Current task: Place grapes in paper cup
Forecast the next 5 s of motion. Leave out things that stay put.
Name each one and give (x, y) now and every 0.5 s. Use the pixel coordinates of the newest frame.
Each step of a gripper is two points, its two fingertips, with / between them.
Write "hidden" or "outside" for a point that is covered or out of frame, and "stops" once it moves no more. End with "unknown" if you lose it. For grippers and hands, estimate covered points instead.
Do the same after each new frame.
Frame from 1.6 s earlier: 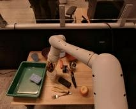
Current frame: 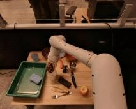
white paper cup: (52, 75) (52, 75) (52, 75) (52, 75) (52, 75) (52, 75) (52, 75) (52, 75) (52, 74) (52, 68) (51, 68)
robot's right gripper: (50, 69)/(48, 68) (51, 70)/(48, 69) (51, 70)/(47, 69) (51, 70)/(47, 69) (51, 70)/(47, 68) (49, 68)/(49, 68) (52, 70)/(44, 67) (56, 70)/(41, 66) stops

